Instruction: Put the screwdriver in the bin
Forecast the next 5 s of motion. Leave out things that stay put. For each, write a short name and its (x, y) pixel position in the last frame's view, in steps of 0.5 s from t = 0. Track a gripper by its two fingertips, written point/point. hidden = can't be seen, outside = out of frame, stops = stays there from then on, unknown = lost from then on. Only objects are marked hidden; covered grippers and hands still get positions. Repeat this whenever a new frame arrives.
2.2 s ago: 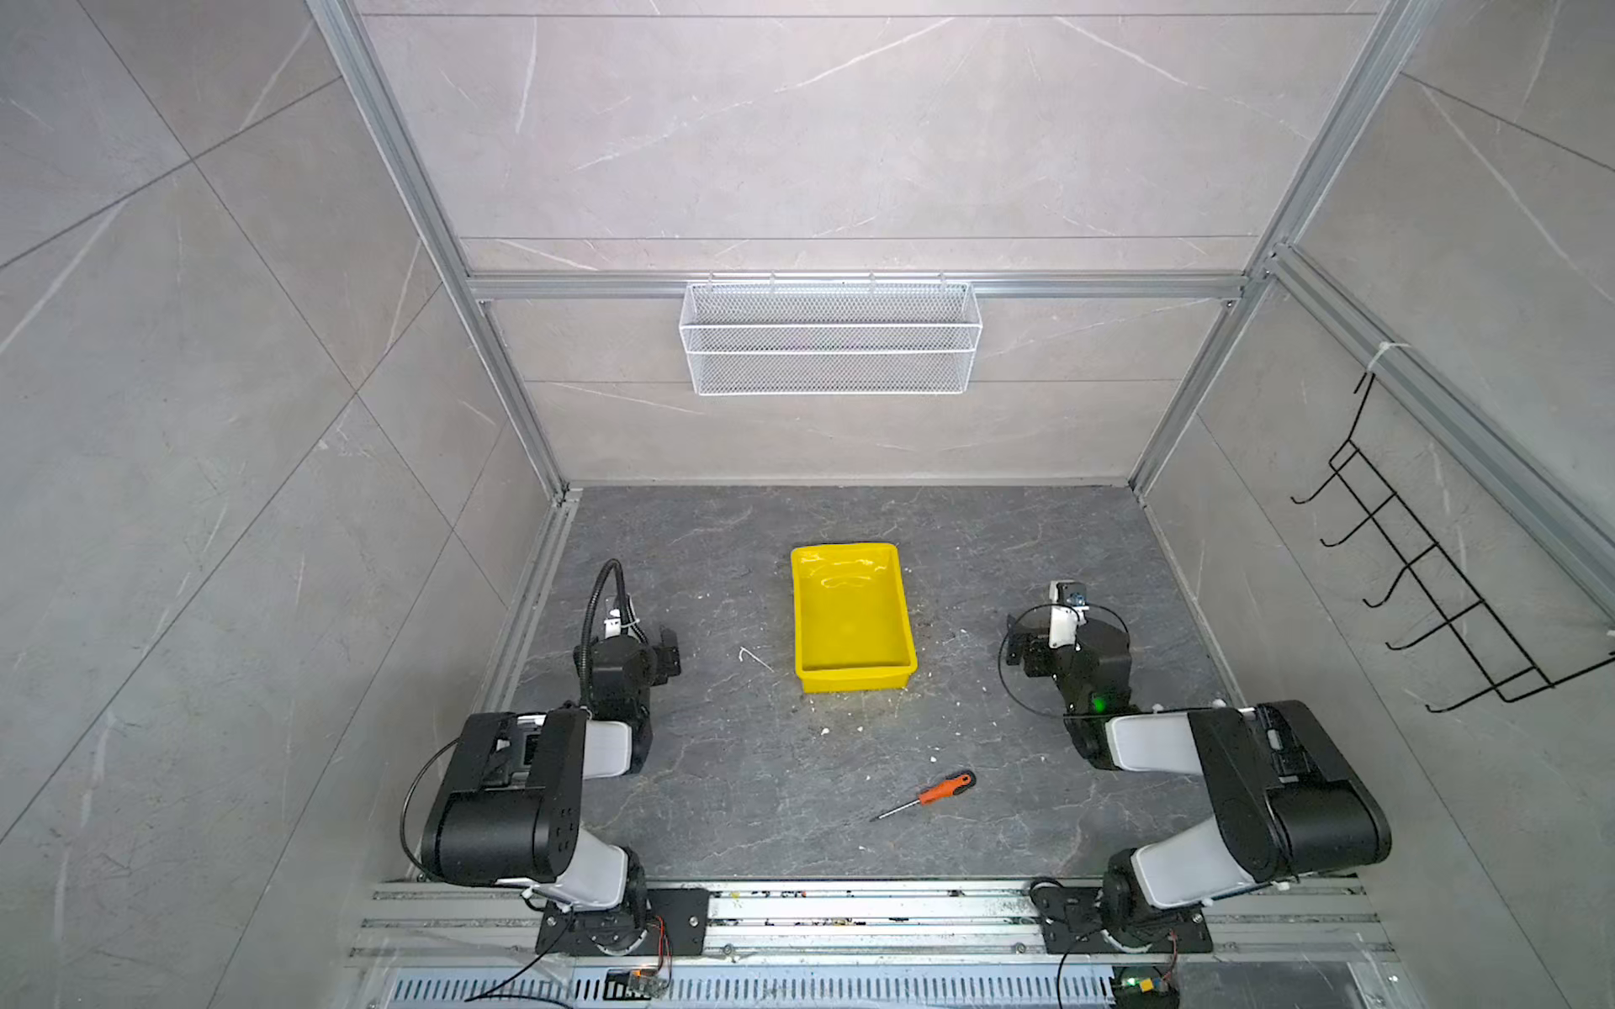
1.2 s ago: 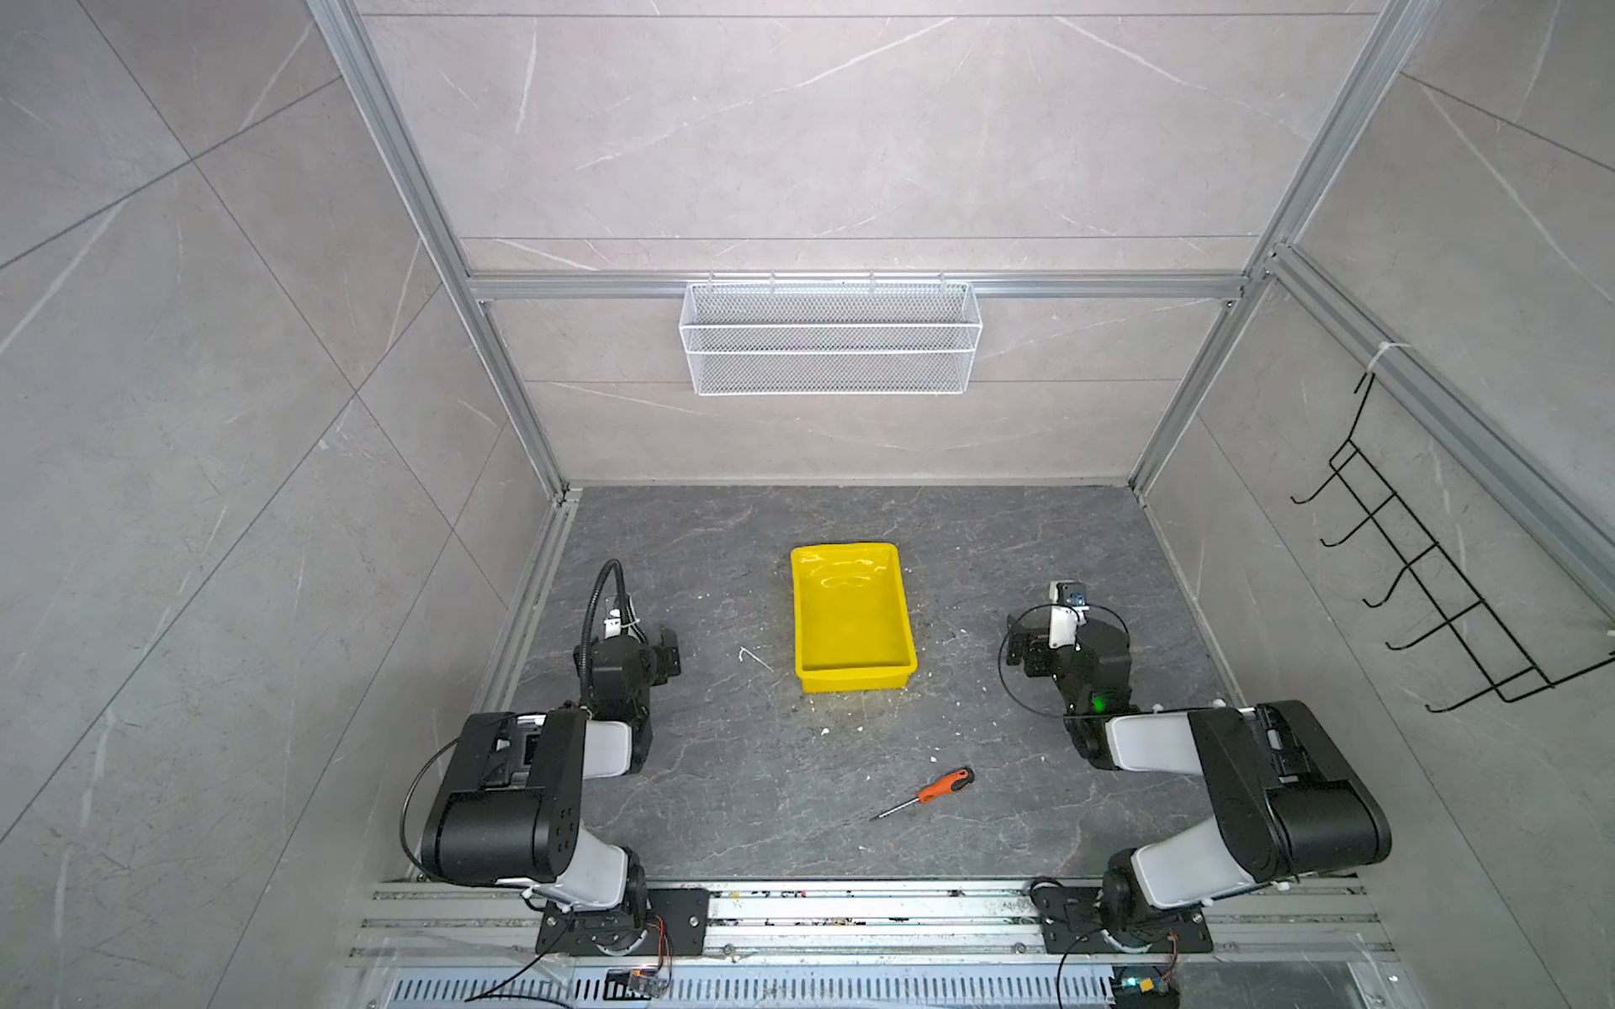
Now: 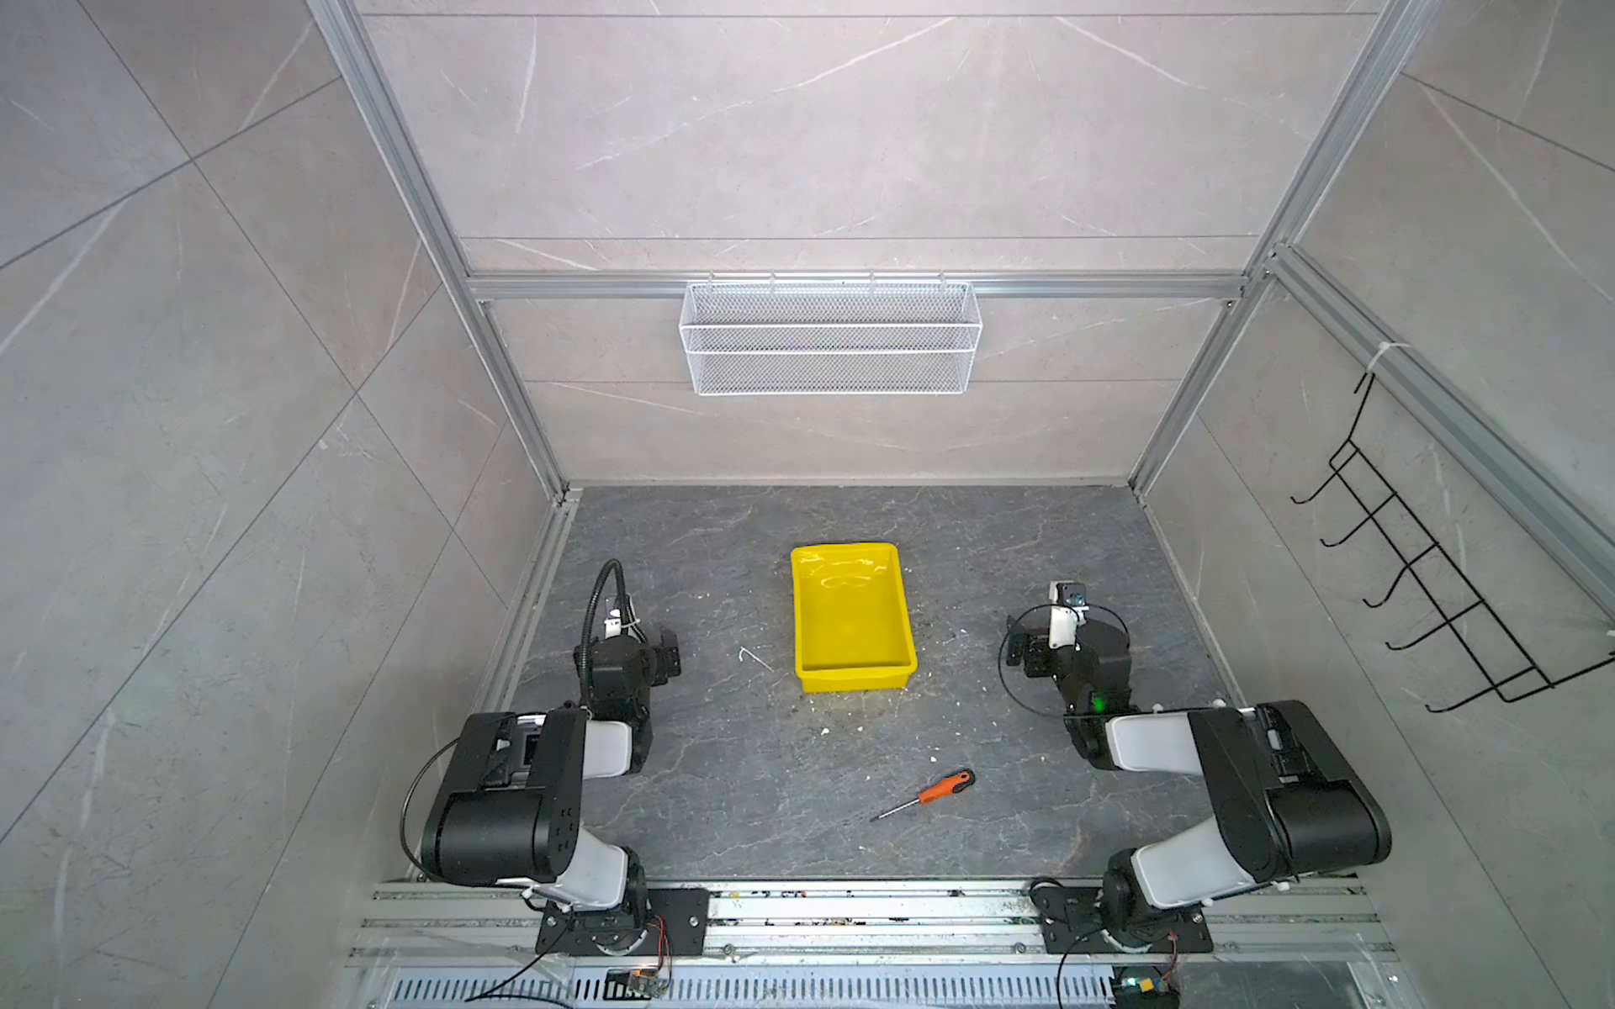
left gripper: (590, 633)/(666, 631) (590, 633)/(666, 631) (590, 632)/(666, 630) (588, 623)/(665, 618) (609, 618)/(676, 618) (636, 648)/(696, 657) (650, 667)/(706, 679) (677, 694)/(732, 707) stops
right gripper: (1012, 618)/(1093, 618) (1011, 620)/(1092, 619) (1005, 611)/(1086, 609) (995, 599)/(1079, 596) (1051, 593)/(1132, 593) (1111, 614)/(1179, 616) (1078, 653)/(1136, 653) (1016, 716)/(1041, 695) (994, 784)/(978, 740) (975, 798)/(960, 756) (969, 801)/(955, 768)

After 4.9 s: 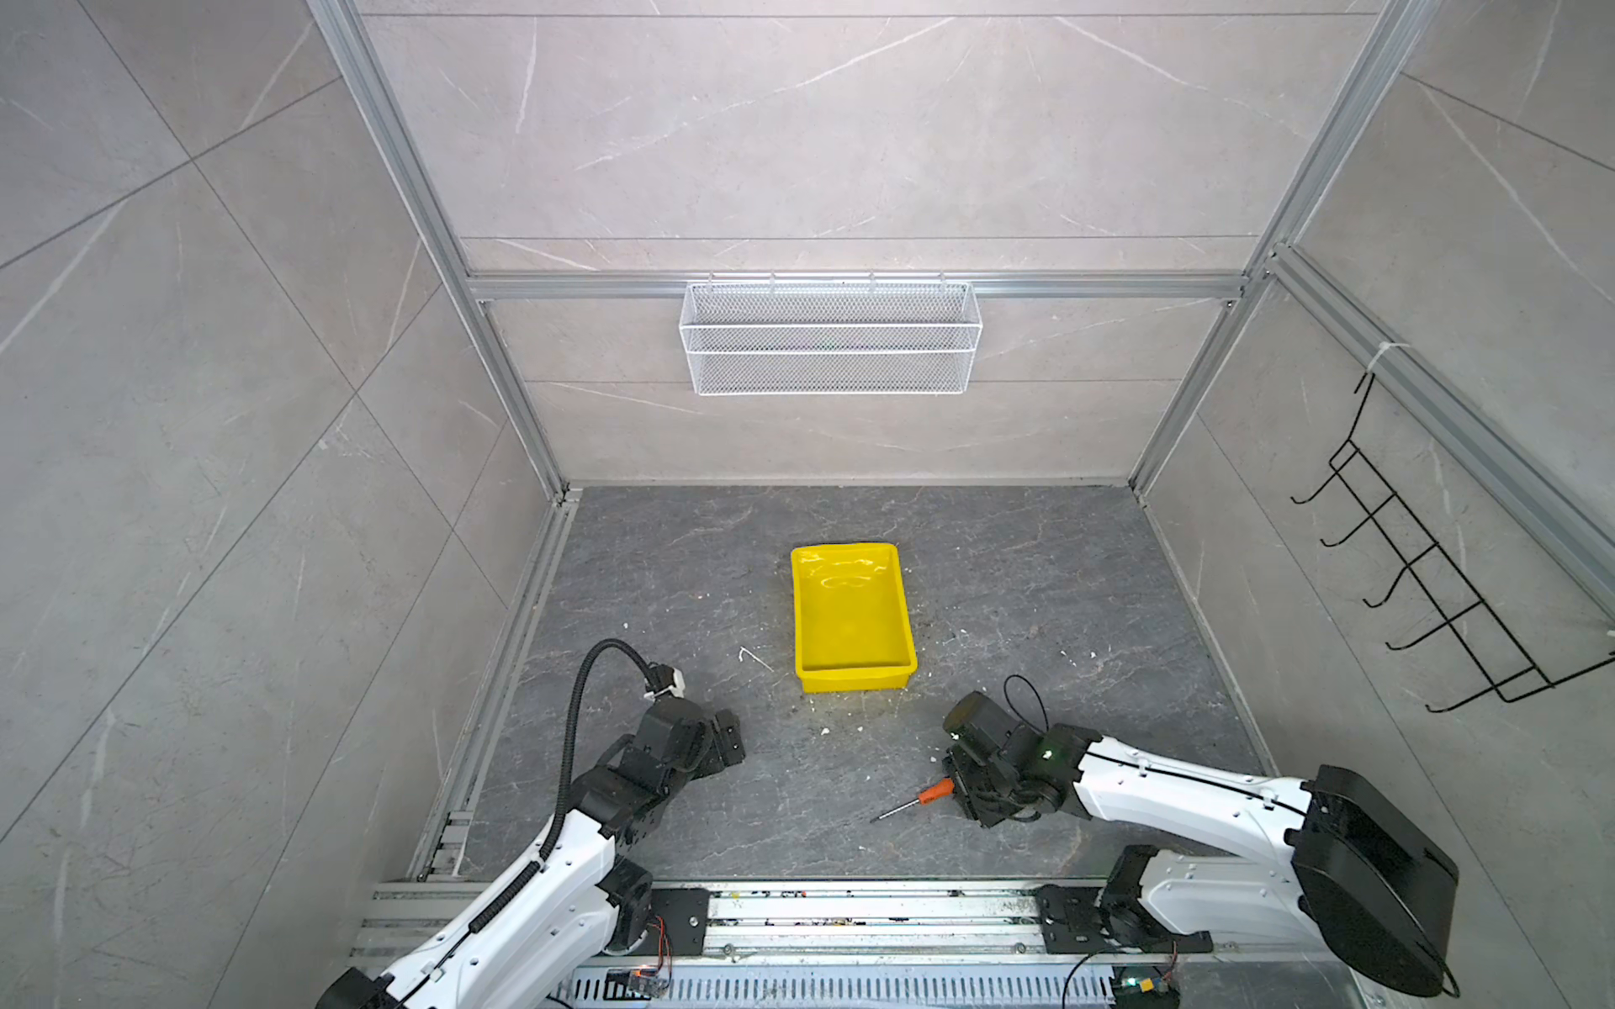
orange-handled screwdriver: (926, 795) (953, 796) (977, 772) hidden hidden (839, 634) (851, 638) (846, 637) stops
left gripper: (681, 706)/(734, 716) (690, 689)/(743, 701) (706, 641)/(759, 651) (701, 621)/(755, 631) (696, 623)/(751, 633) (702, 623)/(755, 633) stops
right gripper: (966, 800)/(951, 764) (985, 795)/(974, 773) (992, 740)/(978, 728) (933, 662)/(920, 650) (841, 609)/(825, 602) (848, 612)/(830, 608) (861, 619)/(843, 616) (858, 621)/(837, 617) (856, 611)/(823, 603) (865, 595)/(815, 583) (954, 605)/(896, 598)

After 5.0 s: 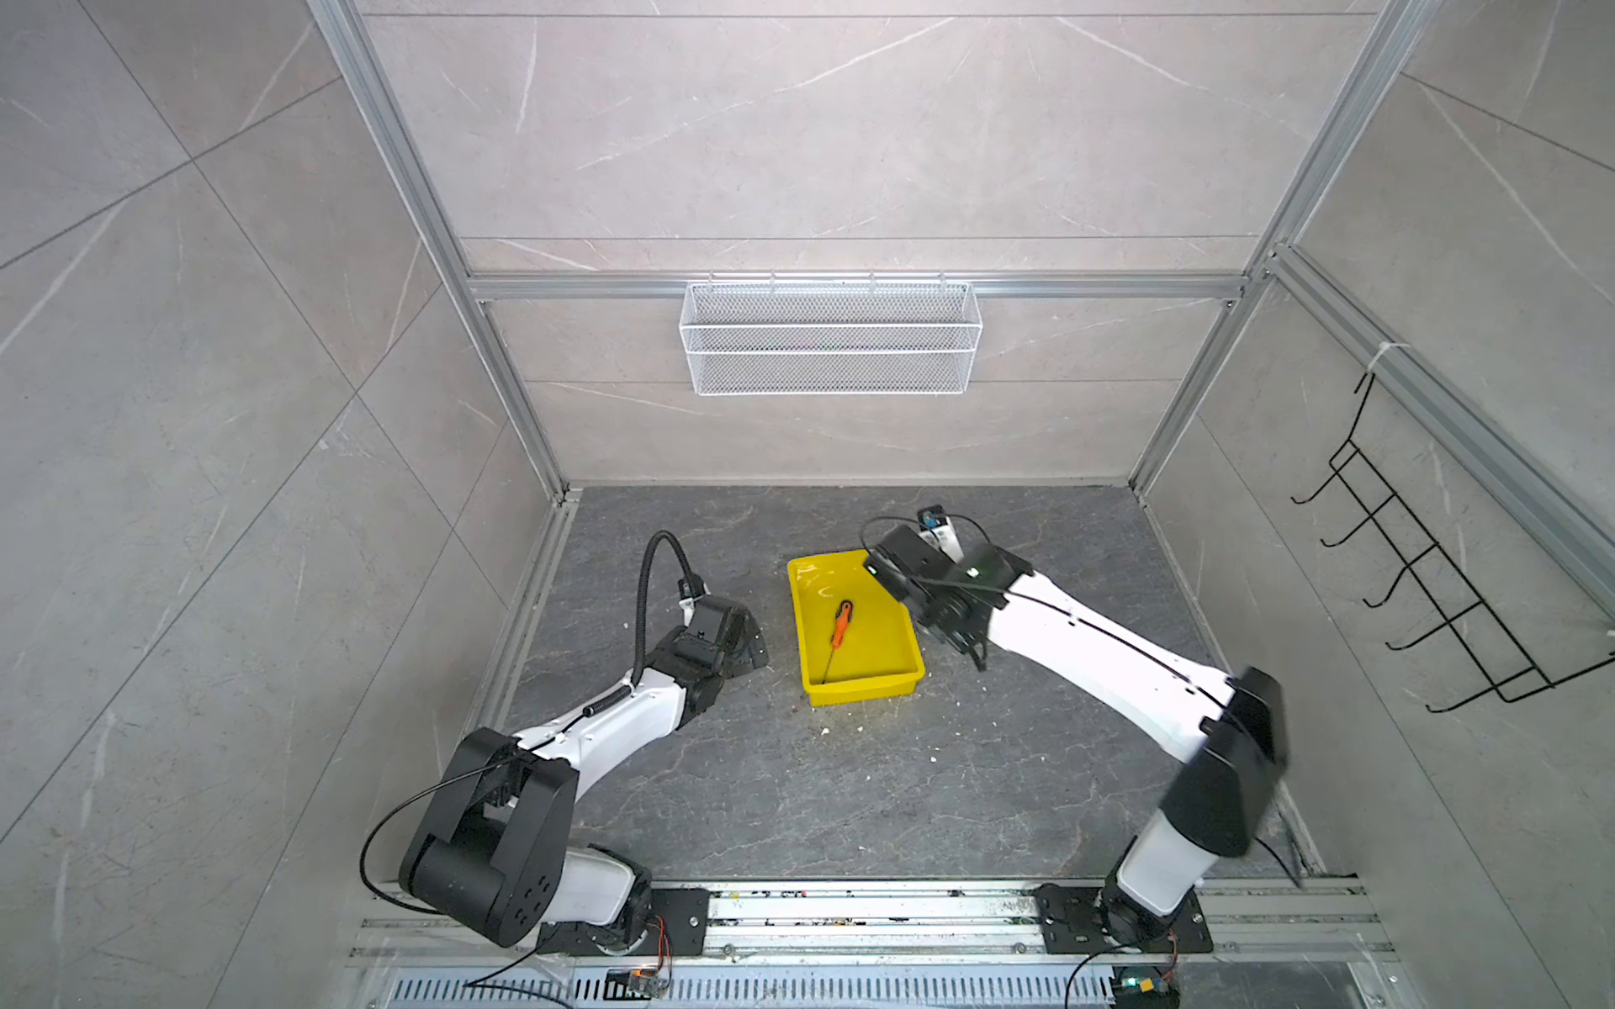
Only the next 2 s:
left gripper: (709, 626)/(762, 638) (712, 628)/(765, 641) (668, 630)/(738, 639) (620, 636)/(701, 642) (593, 641)/(669, 641)
right gripper: (954, 605)/(896, 598) (1093, 615)/(1012, 615) (1116, 639)/(1035, 634) (1115, 629)/(1034, 621) (1103, 626)/(1019, 623)

